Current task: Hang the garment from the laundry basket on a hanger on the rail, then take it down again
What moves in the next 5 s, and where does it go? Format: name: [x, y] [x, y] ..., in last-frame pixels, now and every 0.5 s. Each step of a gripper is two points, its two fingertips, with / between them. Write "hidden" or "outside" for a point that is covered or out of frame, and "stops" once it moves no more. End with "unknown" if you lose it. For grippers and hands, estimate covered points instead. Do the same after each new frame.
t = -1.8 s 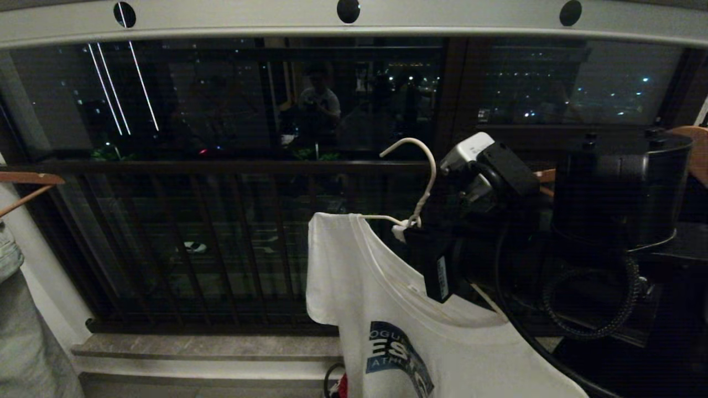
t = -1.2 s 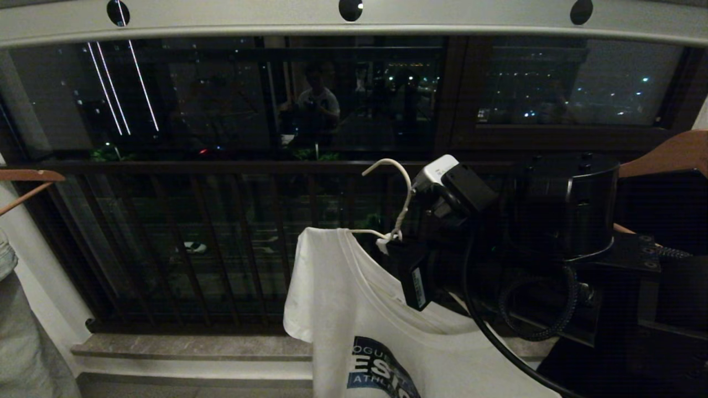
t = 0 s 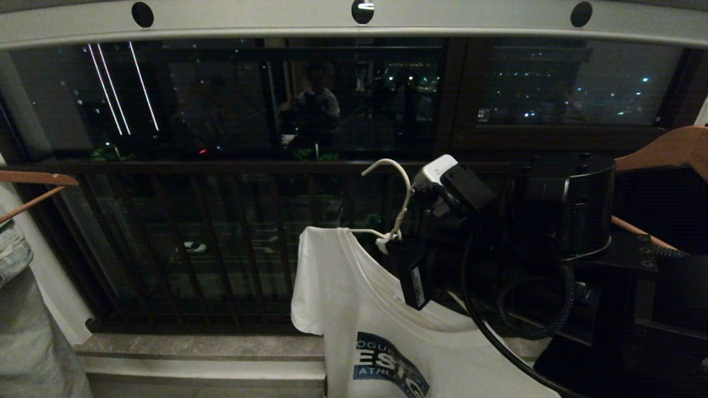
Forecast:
white printed T-shirt: [398, 342] [396, 340] [400, 336] [401, 339] [393, 343] [391, 343] [391, 340] [387, 336] [376, 329] [382, 329] [376, 325]
robot's left gripper: outside [164, 287]/[165, 289] [282, 270]/[283, 271] [316, 255]/[339, 260] [313, 251]/[354, 259] [306, 245]/[354, 252] [312, 244]/[342, 249] [316, 240]/[318, 240] [286, 220]/[287, 220] [286, 220]/[288, 220] [270, 203]/[272, 203]

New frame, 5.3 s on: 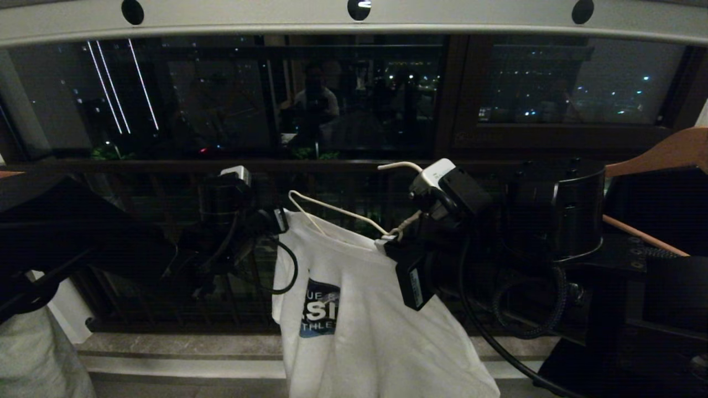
white wire hanger: [383, 254] [379, 244] [381, 225] [387, 204] [393, 194] [396, 191] [399, 189] [397, 199] [384, 214] [371, 197] [362, 155]
white printed T-shirt: [373, 323] [380, 334] [371, 344] [346, 353] [332, 359] [345, 371] [347, 381] stops
robot's left gripper: [273, 208]/[275, 208] [305, 233]/[306, 233] [312, 245]/[314, 245] [323, 266]/[325, 266] [335, 277]/[337, 277] [339, 292]/[347, 294] [326, 298]/[356, 309] [321, 279]/[342, 287] [305, 264]/[307, 265] [264, 223]/[266, 224] [230, 193]/[232, 194]
robot's right gripper: [384, 243]/[387, 241] [375, 228]/[377, 227] [378, 207]/[381, 205] [389, 183]/[392, 183] [397, 170]/[400, 170] [400, 166]/[403, 166] [403, 164]/[406, 164] [399, 174]/[401, 174] [388, 199]/[390, 198] [368, 168]/[372, 166] [355, 120]/[358, 118]

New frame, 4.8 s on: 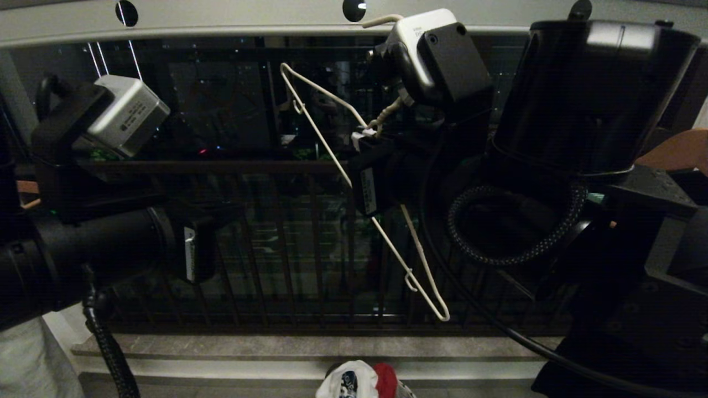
white wire hanger: [364, 166] [360, 142] [367, 144] [363, 146] [364, 145] [364, 150] [382, 180] [401, 206] [387, 205] [372, 204] [363, 202]
robot's left gripper: [241, 201]/[243, 202] [219, 185]/[222, 186] [214, 182]/[217, 183] [214, 181]/[216, 182] [213, 180]/[215, 181] [210, 179]/[212, 180] [210, 180]/[213, 180] [219, 186]/[221, 187] [229, 197]/[231, 198] [171, 227]/[173, 228] [1, 251]/[5, 252]
robot's right gripper: [360, 136]/[364, 134] [355, 107]/[358, 106] [363, 111]/[366, 110] [359, 110]/[363, 109] [355, 112]/[358, 111] [350, 114]/[357, 111] [329, 115]/[377, 94] [352, 119]/[426, 85] [504, 116]/[557, 88] [681, 157]/[682, 156] outside

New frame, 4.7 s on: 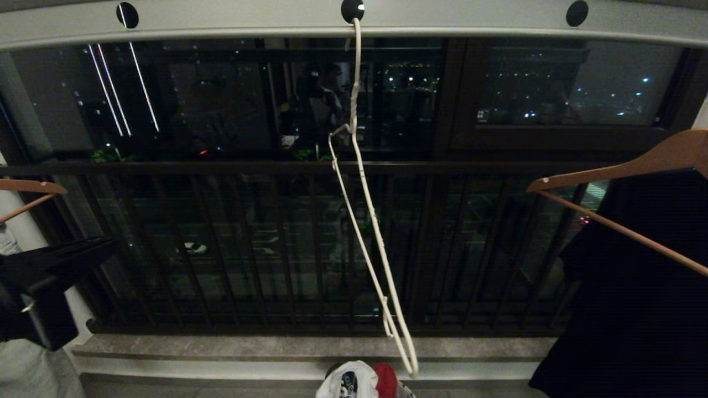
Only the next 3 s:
white wire hanger: [367, 203] [361, 202] [354, 200] [354, 198] [354, 197] [358, 201] [345, 206]
robot's left gripper: [124, 234]/[126, 235] outside outside outside stops

